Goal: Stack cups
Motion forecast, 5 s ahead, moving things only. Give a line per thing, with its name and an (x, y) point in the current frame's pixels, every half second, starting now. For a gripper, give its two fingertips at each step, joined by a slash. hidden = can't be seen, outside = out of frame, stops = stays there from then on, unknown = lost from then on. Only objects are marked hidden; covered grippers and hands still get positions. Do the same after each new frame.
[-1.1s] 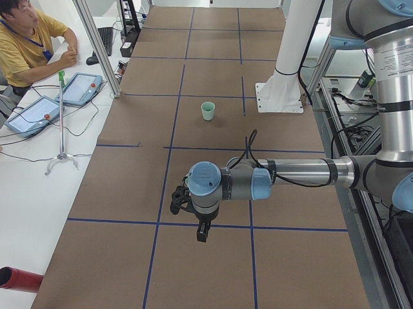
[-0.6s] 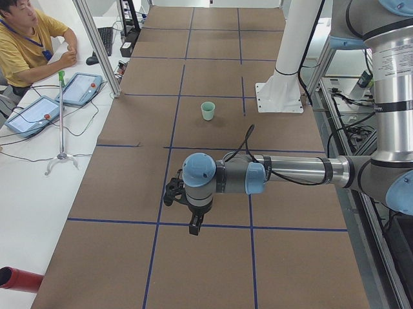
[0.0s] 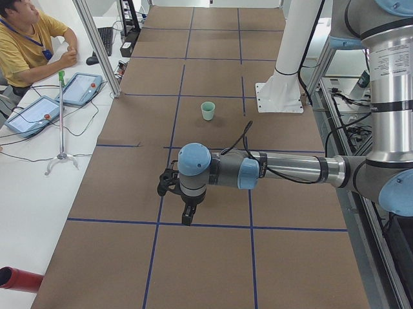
light green cup: hidden hidden hidden (194, 182) (194, 182) (194, 174) (193, 147) (192, 120) (199, 106) (204, 100) (205, 104)
gripper: (186, 225)/(188, 220) (187, 216)/(189, 210) (188, 207)/(189, 199) (188, 197)/(190, 189) (191, 194)/(192, 188) (193, 183)/(193, 179) (194, 153)/(194, 149) (195, 123)/(194, 119) (202, 108)/(201, 105) (206, 105)/(205, 102) (202, 113)/(202, 109)

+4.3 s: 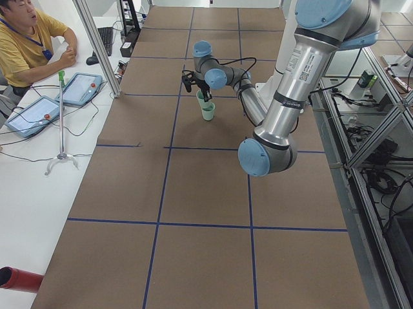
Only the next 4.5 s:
light green cup: (203, 99) (205, 102) (206, 105) (208, 109) stops
gripper: (207, 101)/(206, 98) (204, 110)/(203, 106) (200, 118)/(200, 114) (197, 126)/(197, 121) (184, 179)/(185, 174) (186, 205)/(188, 200) (192, 224)/(194, 219) (194, 231)/(196, 226) stops

